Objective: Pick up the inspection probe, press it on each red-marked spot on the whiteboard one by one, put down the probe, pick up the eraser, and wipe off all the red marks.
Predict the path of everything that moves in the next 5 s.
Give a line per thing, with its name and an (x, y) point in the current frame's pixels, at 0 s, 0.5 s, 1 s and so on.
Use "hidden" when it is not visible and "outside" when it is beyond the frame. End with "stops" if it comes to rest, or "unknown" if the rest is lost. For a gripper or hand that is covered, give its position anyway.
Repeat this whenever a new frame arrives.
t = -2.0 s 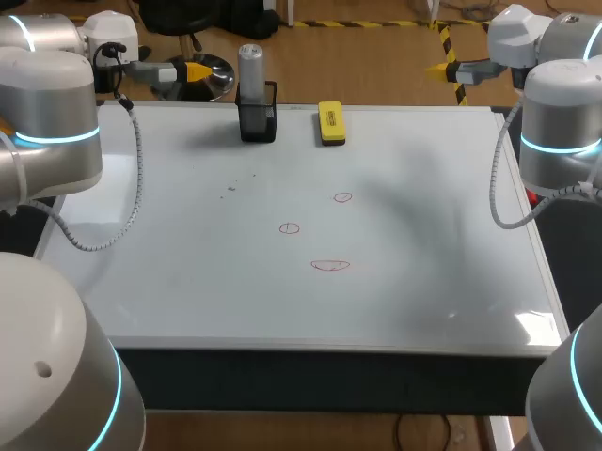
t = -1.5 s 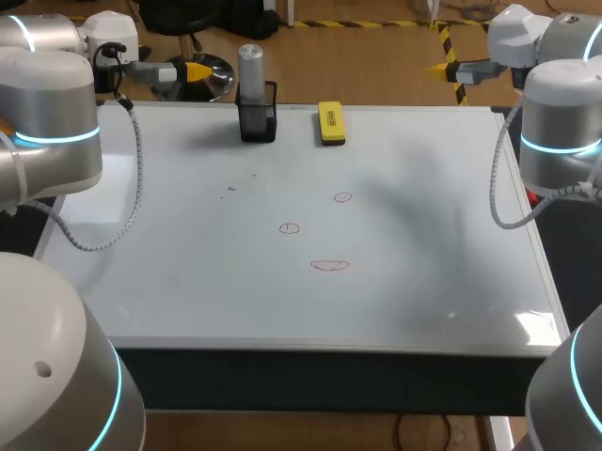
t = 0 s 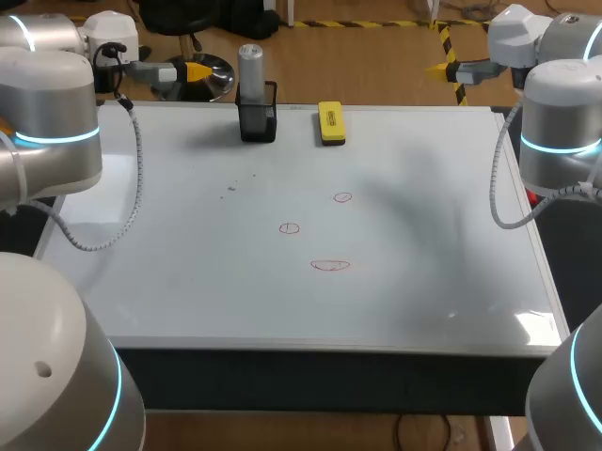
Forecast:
silver cylindrical probe: (252, 90) (252, 90) (252, 90) (252, 90) (252, 90) (252, 90) (252, 90) (253, 90) (252, 86) (252, 78) (252, 63)
robot's left gripper: (178, 59) (199, 37) (223, 24) (247, 35) (246, 54) (257, 67) (267, 74) (267, 74) (263, 71) (265, 62) (265, 47)

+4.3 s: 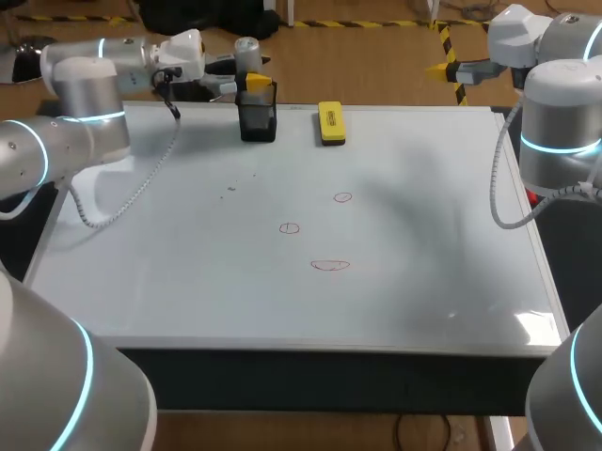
silver cylindrical probe: (251, 84) (253, 70) (249, 51) (244, 35) (217, 39) (199, 68) (193, 86) stops
robot's left gripper: (263, 67) (266, 54) (261, 34) (257, 18) (231, 23) (214, 51) (207, 69) stops
robot's right gripper: (456, 50) (456, 50) (456, 50) (456, 50) (456, 50) (456, 50) (456, 50) (456, 50) (432, 43) (380, 36) (357, 54)

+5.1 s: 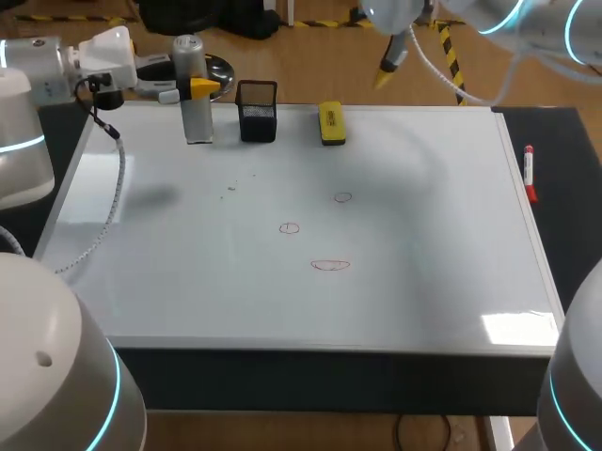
yellow whiteboard eraser: (331, 123) (331, 123) (331, 123) (331, 123) (331, 123) (331, 123) (331, 123) (331, 123) (332, 124) (333, 126) (350, 121)
robot's right gripper: (358, 57) (349, 62) (348, 60) (332, 82) (330, 109) (327, 120) (333, 128) (334, 125) (330, 124) (332, 124) (345, 119)

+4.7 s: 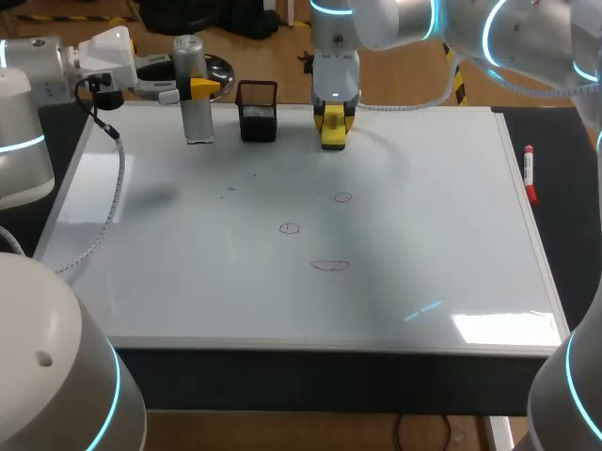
silver cylindrical probe: (194, 89) (194, 89) (194, 89) (194, 89) (194, 89) (194, 89) (194, 89) (213, 99) (241, 124) (271, 161) (284, 181)
yellow whiteboard eraser: (333, 127) (362, 117) (390, 108) (425, 108) (453, 116) (460, 120) stops
robot's left gripper: (207, 70) (207, 70) (207, 70) (207, 70) (207, 70) (207, 70) (207, 70) (214, 71) (262, 109) (291, 154) (300, 167)
robot's right gripper: (335, 125) (356, 116) (390, 105) (431, 108) (458, 116) (464, 120) stops

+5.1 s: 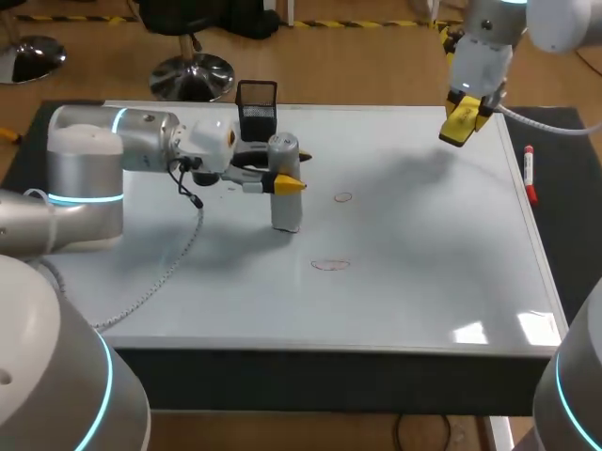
silver cylindrical probe: (285, 182) (285, 186) (282, 184) (268, 150) (234, 120) (192, 99) (180, 100) stops
yellow whiteboard eraser: (462, 121) (462, 121) (462, 121) (462, 121) (462, 121) (462, 121) (462, 121) (445, 127) (420, 137) (360, 166) (323, 185)
robot's left gripper: (301, 168) (300, 172) (297, 171) (282, 136) (249, 104) (205, 81) (192, 80) stops
robot's right gripper: (466, 120) (466, 120) (466, 120) (466, 120) (466, 120) (466, 121) (466, 121) (465, 120) (425, 136) (360, 162) (312, 192)

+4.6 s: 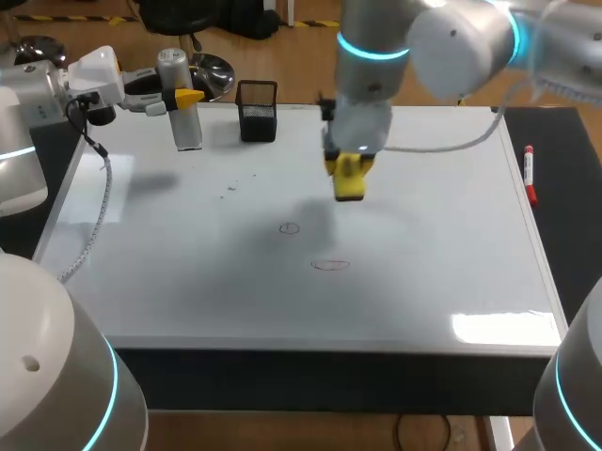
yellow whiteboard eraser: (348, 172) (317, 189) (286, 206) (272, 220) (279, 223) (292, 222) (306, 220) (295, 201) (271, 221) (263, 226) (274, 227)
robot's right gripper: (349, 169) (304, 196) (280, 207) (271, 217) (274, 228) (293, 226) (311, 222) (295, 199) (270, 219) (263, 225) (266, 229)

